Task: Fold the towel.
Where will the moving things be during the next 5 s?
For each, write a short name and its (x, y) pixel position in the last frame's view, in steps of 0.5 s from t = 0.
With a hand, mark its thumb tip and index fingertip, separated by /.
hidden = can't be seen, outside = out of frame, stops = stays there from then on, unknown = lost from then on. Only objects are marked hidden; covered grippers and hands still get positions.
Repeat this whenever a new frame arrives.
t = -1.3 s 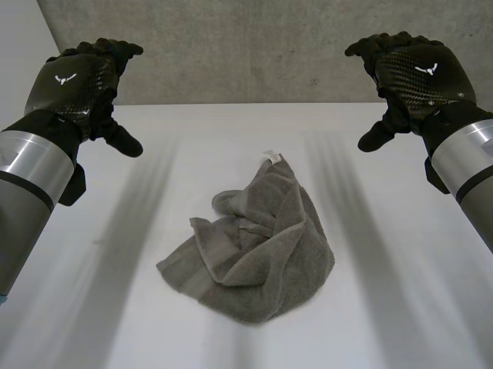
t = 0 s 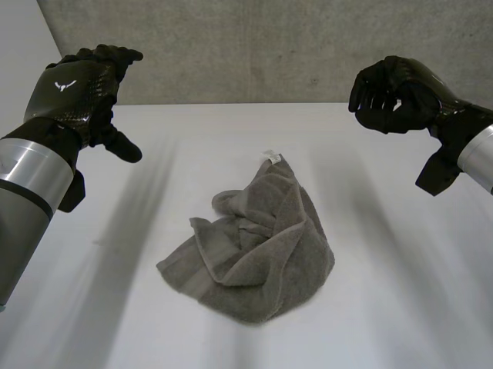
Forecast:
gray towel: (259, 248) (259, 248) (259, 248) (259, 248) (259, 248) (259, 248) (259, 248) (259, 248) (257, 171) (258, 170) (244, 195)
left hand: (136, 158)/(140, 56) (137, 158)/(140, 57) (137, 159)/(141, 58) (139, 165)/(146, 66) (148, 193)/(171, 107) (158, 222)/(196, 147) (175, 254)/(216, 200) (196, 264)/(225, 231) (179, 127)/(193, 109) (164, 128)/(171, 115) (135, 134)/(144, 120)
right hand: (360, 117)/(352, 108) (357, 122)/(348, 107) (354, 127)/(345, 105) (350, 136)/(339, 108) (342, 164)/(322, 128) (334, 191)/(306, 148) (323, 215)/(292, 175) (303, 224)/(276, 196) (317, 115)/(304, 98) (344, 163)/(318, 130) (331, 249)/(292, 196)

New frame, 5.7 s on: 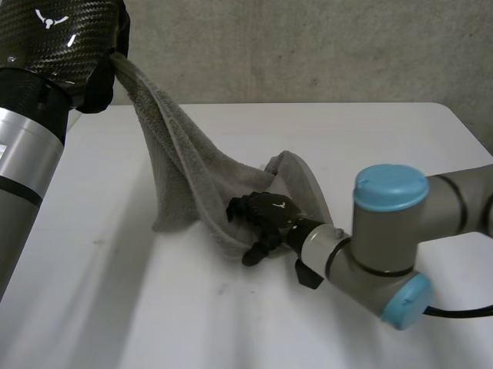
gray towel: (223, 179) (241, 199) (249, 202) (250, 193) (244, 187) (226, 182) (224, 186) (223, 189) (222, 192) (250, 186) (260, 122)
left hand: (112, 61)/(122, 50) (132, 159)/(140, 147) (145, 200)/(152, 187) (152, 202)/(161, 188) (140, 178)/(150, 165) (99, 117)/(108, 106) (98, 126)/(106, 116) (96, 136)/(105, 125) (95, 145)/(103, 135) (100, 165)/(109, 154) outside
right hand: (247, 261)/(230, 217) (314, 206)/(301, 183) (333, 196)/(321, 183) (318, 216)/(307, 206) (322, 224)/(306, 205) (351, 212)/(325, 171) (338, 202)/(317, 172) (324, 193)/(308, 173) (310, 183)/(300, 175) (439, 160)/(425, 154) outside

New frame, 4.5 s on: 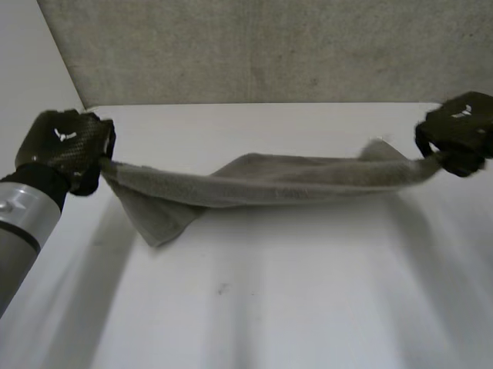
gray towel: (250, 186) (260, 122) (270, 58) (275, 146) (280, 216) (282, 210) (283, 207) (283, 207) (294, 207) (296, 210) (296, 215)
left hand: (100, 165)/(109, 154) outside outside outside (122, 225)/(136, 210) (146, 192)/(162, 170) (155, 171)/(182, 131) (146, 190)/(180, 135) (144, 195)/(177, 137) (149, 199)/(182, 138) (154, 203)/(188, 140)
right hand: (439, 160)/(425, 154) outside outside outside (446, 254)/(426, 236) (433, 222)/(408, 188) (425, 201)/(398, 152) (427, 246)/(403, 207) (448, 233)/(433, 215) (430, 233)/(417, 217) (402, 240)/(388, 222)

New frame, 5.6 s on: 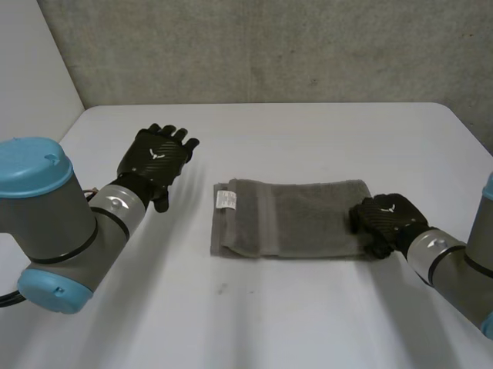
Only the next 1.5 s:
gray towel: (296, 220) (286, 220) (265, 222) (266, 223)
left hand: (161, 208)/(196, 143) (160, 210)/(194, 143) (173, 210)/(201, 141) (231, 231)/(246, 161)
right hand: (367, 248)/(354, 228) (332, 197)/(315, 177) (242, 252)/(208, 202) (300, 220)/(278, 155)

